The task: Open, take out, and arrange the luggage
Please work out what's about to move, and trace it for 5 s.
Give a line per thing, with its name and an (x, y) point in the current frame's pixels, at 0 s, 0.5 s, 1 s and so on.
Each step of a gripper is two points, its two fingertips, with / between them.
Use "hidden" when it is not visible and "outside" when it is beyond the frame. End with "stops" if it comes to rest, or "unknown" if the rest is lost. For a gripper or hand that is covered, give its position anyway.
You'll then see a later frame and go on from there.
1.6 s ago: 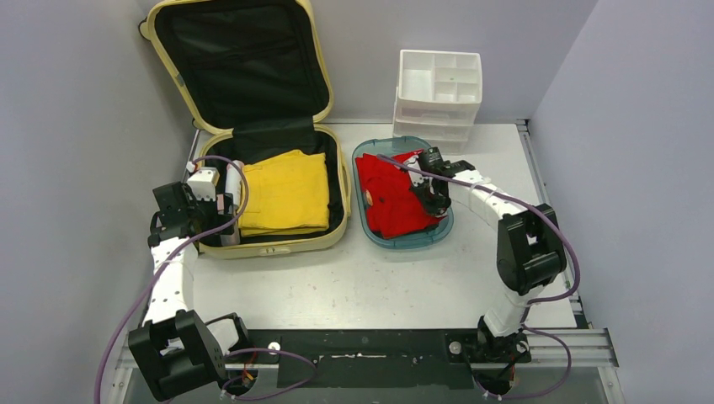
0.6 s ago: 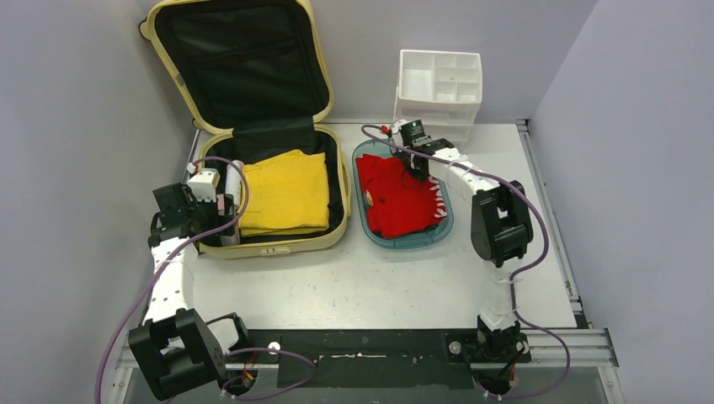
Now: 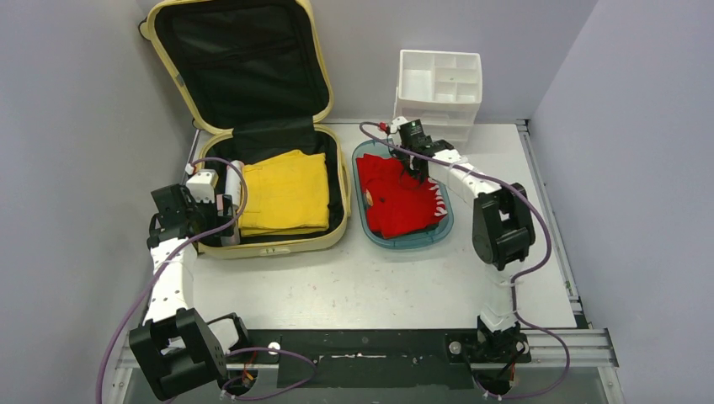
robot's left gripper: (206, 220)/(233, 221) (205, 221)/(232, 221) (204, 221)/(232, 221) (205, 219)/(236, 220) (222, 201)/(253, 212) (273, 182)/(296, 200) (313, 135)/(337, 154) (327, 140)/(350, 156) (299, 137)/(324, 152) (273, 138)/(300, 151) (232, 158)/(262, 167)
robot's right gripper: (415, 167)/(415, 167) (382, 168)/(382, 168) (380, 176)/(380, 176) (377, 195)/(377, 195) (385, 206)/(388, 204) (448, 161)/(448, 161) (434, 179)/(434, 179) (440, 210)/(440, 210) (436, 221)/(436, 221) (416, 173)/(416, 173) (379, 172)/(379, 172)

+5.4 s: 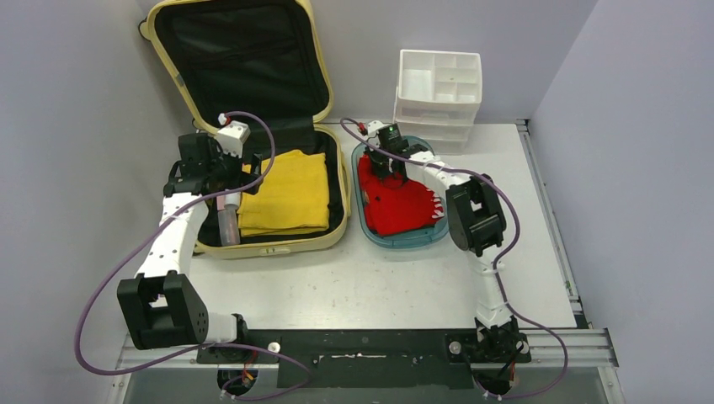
robot's left gripper: (232, 170)/(262, 178) (234, 169)/(263, 177) (235, 168)/(264, 177) (235, 168)/(264, 177) (236, 171)/(265, 179) (236, 172)/(265, 181) (235, 176)/(264, 184) (235, 176)/(264, 185) (236, 177)/(265, 187) (280, 182)/(303, 201) (304, 198)/(321, 221)
robot's right gripper: (376, 172)/(376, 172) (401, 129)/(401, 129) (412, 163)/(412, 163) (417, 134)/(417, 134) (388, 172)/(388, 172) (376, 166)/(376, 166) (364, 175)/(364, 175) (366, 157)/(366, 157) (374, 193)/(375, 193) (370, 174)/(376, 170) (421, 170)/(429, 166)

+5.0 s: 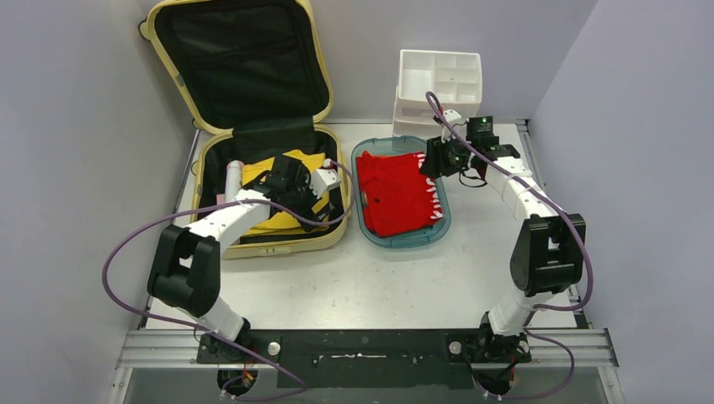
folded yellow cloth: (284, 194) (284, 194) (284, 193) (280, 192) (275, 193) (269, 194) (268, 194) (267, 194) (269, 195) (274, 195) (280, 196)
robot's left gripper: (305, 199)/(321, 222) (307, 207)/(320, 230) (313, 211)/(314, 213) (302, 197)/(304, 199) (295, 194)/(298, 195) (286, 193)/(288, 194) (284, 194)/(286, 195) (283, 195)/(285, 197) (276, 192)/(294, 207) (253, 190)/(276, 202) (215, 209)/(245, 215)
robot's right gripper: (421, 171)/(429, 167) (418, 175)/(427, 171) (417, 174)/(426, 170) (367, 147)/(377, 142) (324, 171)/(335, 173) (302, 173)/(313, 177) (292, 168)/(307, 177) (290, 179)/(309, 188) (288, 181)/(305, 191) (291, 185)/(301, 189) (298, 189)/(300, 190)

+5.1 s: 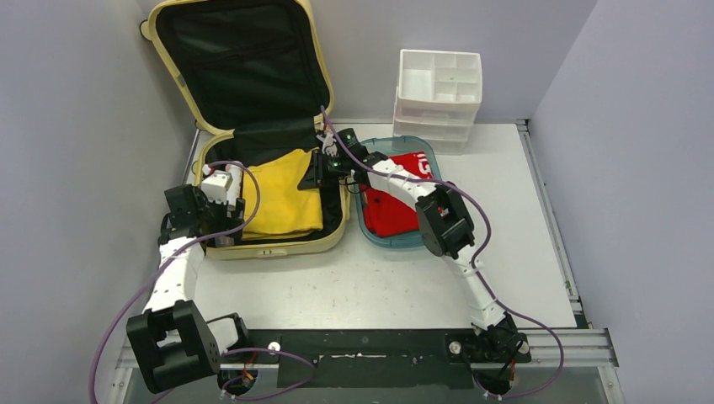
folded yellow cloth: (281, 196) (304, 190) (328, 184) (354, 173) (377, 171) (393, 178) (396, 180) stops
white spray bottle: (233, 187) (252, 187) (271, 186) (279, 186) (276, 187) (272, 187) (270, 188) stops
robot's right gripper: (301, 188)/(304, 188) (321, 162)/(324, 163) (351, 167)/(353, 166) (376, 162)/(378, 162) (406, 162)/(409, 162) (417, 174)/(419, 173) (418, 175)/(433, 170) (422, 143)/(427, 140) (399, 156)/(399, 156) (395, 148)/(395, 148) (392, 154)/(392, 154)

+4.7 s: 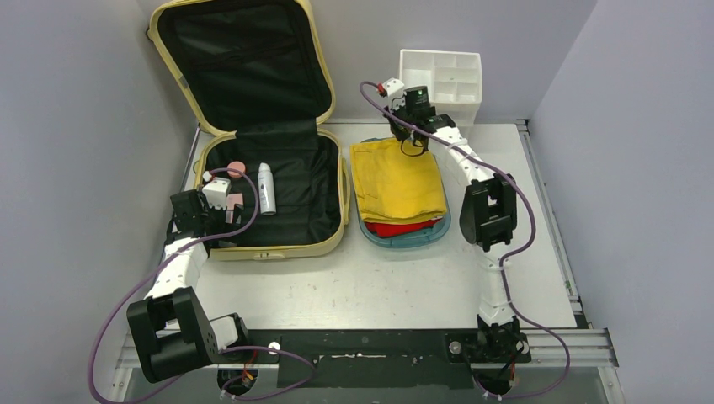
robot's right gripper: (393, 131)/(393, 131) (391, 157)/(391, 157) (397, 133)/(397, 133) (417, 169)/(417, 169) (416, 156)/(416, 156) (429, 205)/(429, 205) (428, 186)/(428, 186) (432, 219)/(432, 219) (418, 188)/(418, 188) (380, 214)/(380, 214) (376, 184)/(376, 184)

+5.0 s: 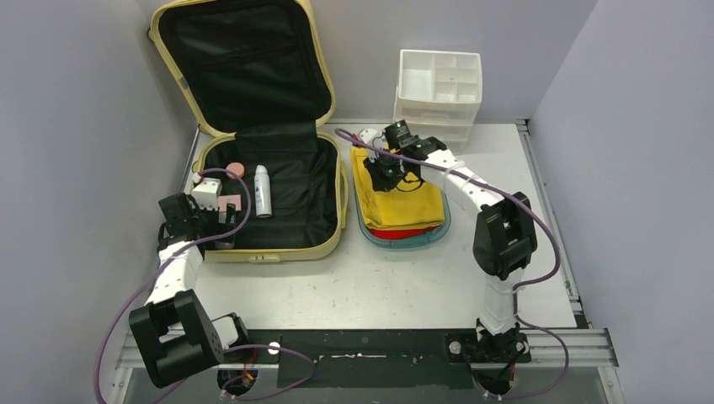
robot's left gripper: (200, 225)/(231, 228) (200, 225)/(231, 228) (199, 225)/(230, 228) (199, 225)/(230, 227) (199, 225)/(230, 227) (194, 218)/(225, 220) (201, 188)/(233, 195) (223, 187)/(252, 197) (227, 196)/(256, 205) stops
robot's right gripper: (376, 188)/(376, 188) (375, 185)/(375, 185) (378, 169)/(378, 169) (374, 167)/(374, 167) (378, 161)/(378, 161) (390, 150)/(400, 144) (414, 139)/(446, 121) (445, 164)/(470, 154) (434, 183)/(456, 177) (427, 193)/(446, 190) (440, 194)/(444, 194)

